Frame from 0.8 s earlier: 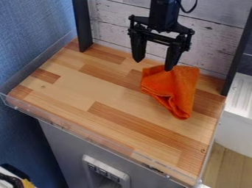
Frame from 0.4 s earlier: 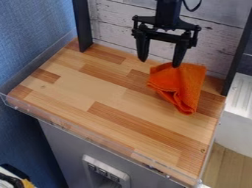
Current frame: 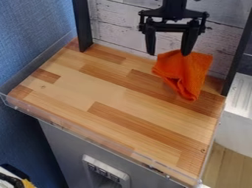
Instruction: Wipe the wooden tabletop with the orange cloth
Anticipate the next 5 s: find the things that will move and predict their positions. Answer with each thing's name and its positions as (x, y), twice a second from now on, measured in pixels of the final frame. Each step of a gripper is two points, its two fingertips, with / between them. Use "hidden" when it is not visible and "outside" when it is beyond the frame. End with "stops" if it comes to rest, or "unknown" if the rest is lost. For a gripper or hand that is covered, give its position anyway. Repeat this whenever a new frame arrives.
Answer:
orange cloth: (185, 71) (182, 65) (179, 66) (180, 76) (179, 79) (178, 81) (178, 85) (179, 89) (175, 94) (169, 104) (163, 108)
black robot gripper: (151, 55)/(185, 55) (161, 52)/(188, 48) (174, 52)/(187, 50) (180, 67)/(184, 66) (182, 80)/(185, 79) (183, 93)/(187, 93) (178, 100)/(182, 99) (172, 104)/(177, 104) (163, 109)/(168, 109) (152, 115)/(157, 116) (146, 117)/(151, 118)

